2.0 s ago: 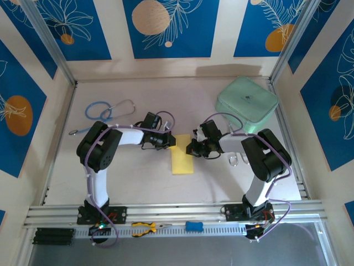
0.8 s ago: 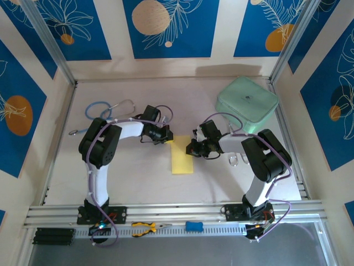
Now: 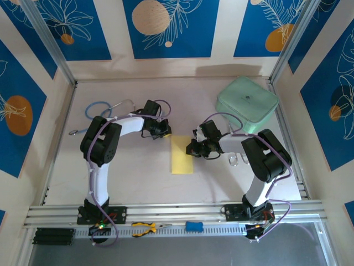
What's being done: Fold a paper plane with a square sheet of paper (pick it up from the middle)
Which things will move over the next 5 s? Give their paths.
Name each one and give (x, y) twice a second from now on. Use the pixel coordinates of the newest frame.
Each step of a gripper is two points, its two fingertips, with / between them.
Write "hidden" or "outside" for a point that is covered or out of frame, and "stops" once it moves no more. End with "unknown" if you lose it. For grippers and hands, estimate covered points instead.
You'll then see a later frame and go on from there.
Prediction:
robot's left gripper: (170, 134)/(170, 134) (172, 130)/(172, 129) (173, 138)/(174, 137) (172, 137)/(172, 137) (166, 133)/(167, 133) (175, 139)/(176, 138) (173, 149)/(174, 148) (173, 149)/(174, 148) (175, 144)/(176, 143) (179, 141)/(180, 141) (175, 141)/(177, 141)
robot's right gripper: (187, 153)/(187, 154) (187, 154)/(187, 154) (187, 154)/(187, 154) (187, 154)/(187, 154) (187, 154)/(187, 154) (187, 154)/(187, 154) (187, 154)/(188, 154) (188, 155)/(188, 155) (191, 146)/(194, 147) (197, 166)/(201, 168) (198, 167)/(203, 170)

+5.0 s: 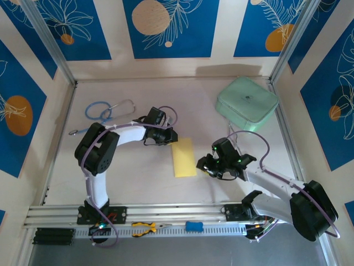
robot's right gripper: (198, 167)/(203, 170) (197, 168)/(202, 170) (197, 168)/(201, 171) (194, 169)/(198, 172) (193, 171)/(199, 174) (190, 171)/(194, 174) (190, 168)/(195, 171) (190, 169)/(196, 172) (192, 171)/(197, 175) (191, 171)/(196, 174) (189, 169)/(194, 172)

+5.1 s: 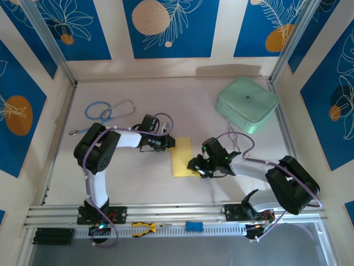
robot's left gripper: (175, 148)/(177, 147) (175, 148)/(177, 147) (175, 148)/(177, 147) (175, 148)/(177, 147) (175, 148)/(177, 147) (175, 148)/(177, 147) (175, 148)/(177, 147) (175, 148)/(177, 147) (176, 148)/(177, 147) (175, 144)/(179, 142) (165, 148)/(170, 147)
robot's right gripper: (189, 168)/(193, 172) (189, 169)/(194, 172) (187, 170)/(192, 173) (183, 165)/(189, 168) (184, 160)/(190, 164) (180, 155)/(189, 159) (183, 155)/(192, 158) (183, 150)/(190, 153) (185, 153)/(190, 155) (187, 157)/(189, 158) (179, 160)/(182, 162)

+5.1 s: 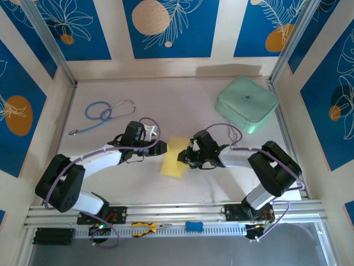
robot's left gripper: (164, 150)/(168, 149) (163, 150)/(167, 150) (166, 160)/(172, 164) (177, 169)/(183, 178) (173, 165)/(180, 176) (174, 167)/(178, 171) (177, 169)/(177, 169) (179, 167)/(180, 167) (179, 167)/(180, 168) (176, 166)/(180, 170) (176, 166)/(179, 169)
robot's right gripper: (179, 160)/(182, 162) (179, 156)/(182, 158) (180, 152)/(181, 153) (183, 153)/(184, 154) (182, 152)/(183, 153) (182, 153)/(183, 153) (181, 152)/(183, 154) (181, 151)/(186, 155) (183, 155)/(183, 156) stops

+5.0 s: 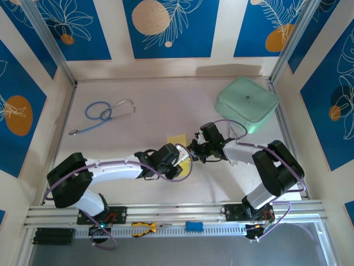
yellow folded paper: (179, 155) (180, 155) (180, 155) (182, 157) (186, 158) stops
robot's left gripper: (176, 166)/(179, 169) (176, 166)/(180, 169) (179, 167)/(179, 167) (186, 170)/(186, 170) (188, 168)/(188, 168) (188, 168)/(188, 168) (188, 168)/(188, 169) (185, 167)/(185, 167) (183, 167)/(183, 167) (180, 166)/(181, 166) (179, 166)/(179, 166)
robot's right gripper: (183, 155)/(183, 156) (183, 156)/(184, 156) (184, 155)/(184, 156) (196, 156)/(200, 159) (197, 169)/(197, 169) (194, 171)/(194, 171) stops

